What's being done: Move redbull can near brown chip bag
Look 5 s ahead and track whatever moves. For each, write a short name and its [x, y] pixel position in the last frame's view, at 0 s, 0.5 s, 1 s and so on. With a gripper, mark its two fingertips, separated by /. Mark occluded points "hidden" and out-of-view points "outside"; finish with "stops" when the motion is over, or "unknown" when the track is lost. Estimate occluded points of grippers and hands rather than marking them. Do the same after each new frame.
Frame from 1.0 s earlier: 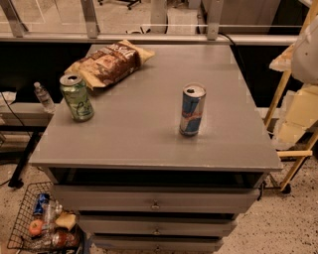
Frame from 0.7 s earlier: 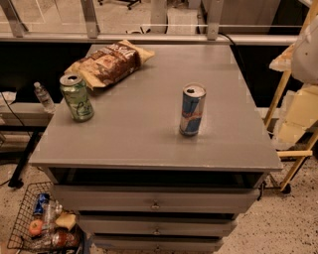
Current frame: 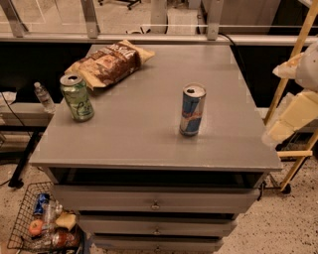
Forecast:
Red Bull can: [192, 110] [192, 110] [192, 110] [192, 110] [192, 110] [192, 110] [191, 109] [195, 101] [205, 87] [199, 83] [193, 78]
robot gripper with yellow fingers: [267, 141]/[275, 71] [253, 133]/[267, 73] [236, 128]/[252, 73] [217, 125]/[234, 73] [204, 122]/[219, 73] [194, 118]/[206, 75] [187, 108]/[193, 86] [191, 100]/[197, 81] [201, 87]/[207, 66] [194, 82]/[199, 62] [187, 76]/[192, 58]

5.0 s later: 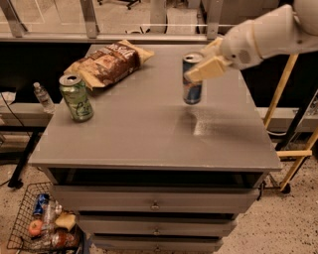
Red Bull can: [193, 78] [166, 61] [148, 53] [146, 53] [143, 55] [139, 58] [133, 60] stops
robot gripper with yellow fingers: [187, 76]/[192, 58] [161, 59]/[166, 42] [142, 50]/[147, 35] [139, 50]/[145, 35] [137, 52]/[142, 38] [132, 54]/[138, 41] [125, 56]/[132, 42] [125, 56]/[131, 43] [124, 57]/[131, 43] [124, 57]/[131, 44] [126, 59]/[134, 43]

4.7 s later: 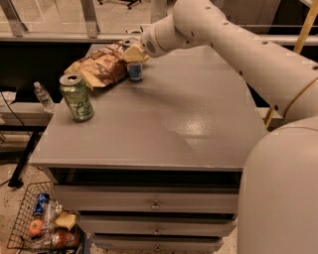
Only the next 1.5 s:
robot gripper with yellow fingers: [124, 57]/[131, 44] [127, 60]/[135, 43] [130, 64]/[139, 43] [132, 66]/[141, 42]

